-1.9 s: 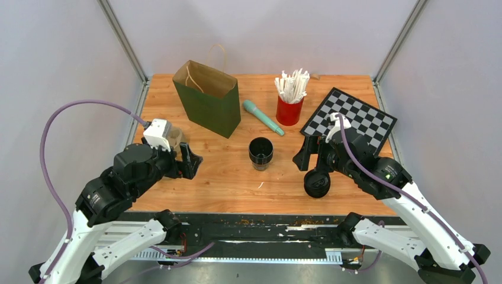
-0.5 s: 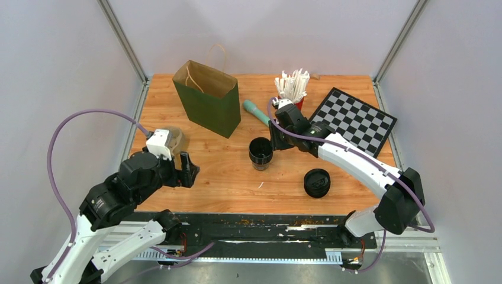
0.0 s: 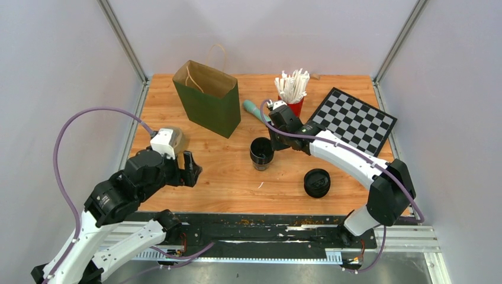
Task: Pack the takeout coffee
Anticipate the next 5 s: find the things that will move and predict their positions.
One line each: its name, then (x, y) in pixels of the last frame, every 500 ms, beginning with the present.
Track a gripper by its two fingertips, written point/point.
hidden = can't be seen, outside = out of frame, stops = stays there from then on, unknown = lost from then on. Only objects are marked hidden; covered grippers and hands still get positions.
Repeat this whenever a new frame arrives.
translucent brown cup: (262, 152) (268, 147) (271, 142) (270, 135) (271, 137) (271, 142) (270, 144) (269, 145) (269, 143) stops
stack of dark cups: (262, 155) (268, 151) (270, 149) stops
robot's left gripper: (178, 164)/(201, 167) (181, 164)/(203, 167) (183, 165)/(205, 168) (186, 165)/(207, 168) (186, 165)/(208, 167) (187, 164)/(209, 167) (189, 164)/(211, 167) stops
robot's right gripper: (272, 144)/(275, 144) (280, 139)/(281, 139) (283, 135)/(284, 135) (282, 124)/(283, 124) (285, 132)/(285, 132) (282, 135)/(284, 134) (278, 134)/(282, 133) stops

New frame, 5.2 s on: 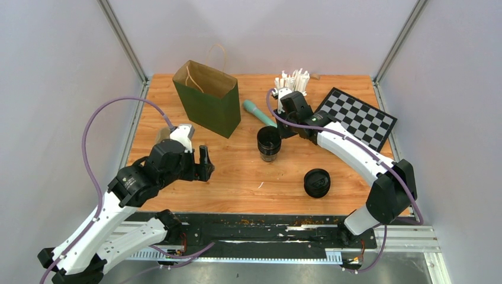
translucent brown cup: (269, 141) (269, 144) (269, 144) (269, 144) (269, 144) (269, 144) (270, 142) (267, 135) (261, 139) (251, 167) (249, 179)
robot's left gripper: (192, 164)/(213, 167) (193, 164)/(214, 166) (193, 164)/(215, 166) (194, 163)/(215, 166) (194, 163)/(215, 166) (194, 163)/(215, 165) (195, 163)/(216, 166) (197, 164)/(218, 167) (195, 159)/(216, 162) (192, 168)/(213, 170) (196, 174)/(216, 176)
robot's right gripper: (279, 131)/(280, 131) (278, 131)/(279, 131) (276, 133)/(280, 131) (278, 133)/(280, 132) (279, 132)/(280, 132) (279, 133)/(280, 133) (279, 132)/(280, 132) (277, 125)/(278, 125) (273, 120)/(274, 120) (259, 166)/(260, 165) (257, 170)/(258, 169)

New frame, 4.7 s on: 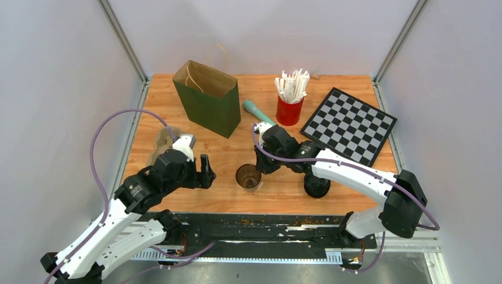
robot's right gripper: (257, 168)/(258, 167) (258, 170)/(261, 169) (280, 166)/(285, 165) (301, 171)/(307, 169) (303, 175)/(308, 174) (304, 176)/(307, 175) (305, 178)/(309, 177) (307, 177)/(308, 177) (305, 176)/(311, 176) (307, 179)/(311, 178) (310, 177)/(311, 177)

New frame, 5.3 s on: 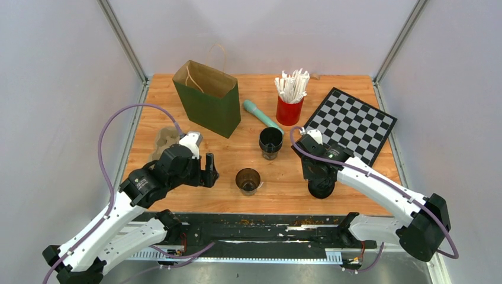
robot's right gripper: (310, 174)/(311, 174) (315, 175)/(322, 174) (333, 167)/(339, 168) (332, 173)/(336, 173) stops

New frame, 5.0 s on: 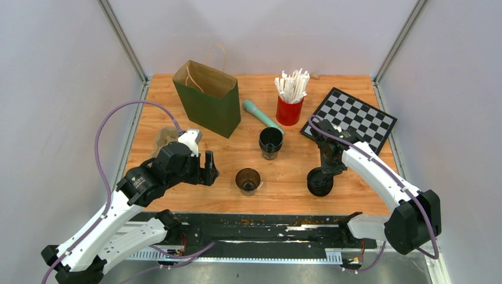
black cup lid: (320, 180) (320, 180) (320, 180) (320, 180) (320, 180) (320, 179) (316, 175) (302, 170) (274, 171) (250, 173) (236, 180)
robot's left gripper: (197, 169)/(218, 172) (197, 169)/(218, 172) (197, 169)/(218, 172) (197, 169)/(217, 172) (197, 169)/(217, 172) (197, 169)/(217, 172) (197, 169)/(218, 172) (204, 165)/(224, 168) (227, 162)/(243, 165) (235, 163)/(246, 165) (240, 165)/(240, 165)
robot's right gripper: (331, 174)/(333, 174) (331, 174)/(333, 174) (331, 174)/(335, 174) (331, 174)/(334, 174) (332, 174)/(335, 174) (332, 174)/(333, 174) (330, 167)/(331, 167) (316, 165)/(317, 165) (280, 165)/(280, 165) (265, 165)/(266, 164) (259, 160)/(261, 160)

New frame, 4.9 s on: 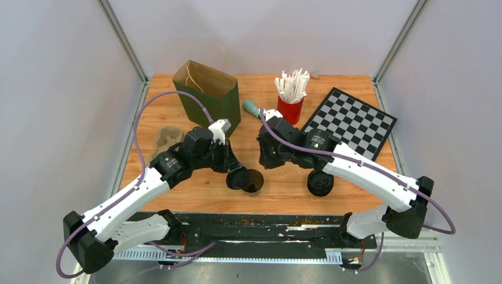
black cup lid: (238, 178) (230, 187) (230, 187) (230, 187) (230, 187) (228, 186) (228, 181) (238, 170) (253, 180) stops
robot's left gripper: (240, 165)/(240, 165) (224, 167)/(234, 169) (213, 179)/(233, 182) (216, 180)/(236, 184) (218, 181)/(238, 186) (219, 183)/(237, 188) (216, 180)/(233, 185) (226, 162)/(244, 169) (242, 172)/(259, 181) (243, 174)/(260, 185) (245, 173)/(263, 184)
robot's right gripper: (261, 161)/(262, 161) (262, 162)/(273, 158) (258, 165)/(278, 157) (264, 162)/(286, 153) (266, 162)/(288, 154) (267, 161)/(289, 153) (268, 161)/(290, 153) (273, 166)/(295, 158) (284, 162)/(307, 155) stops

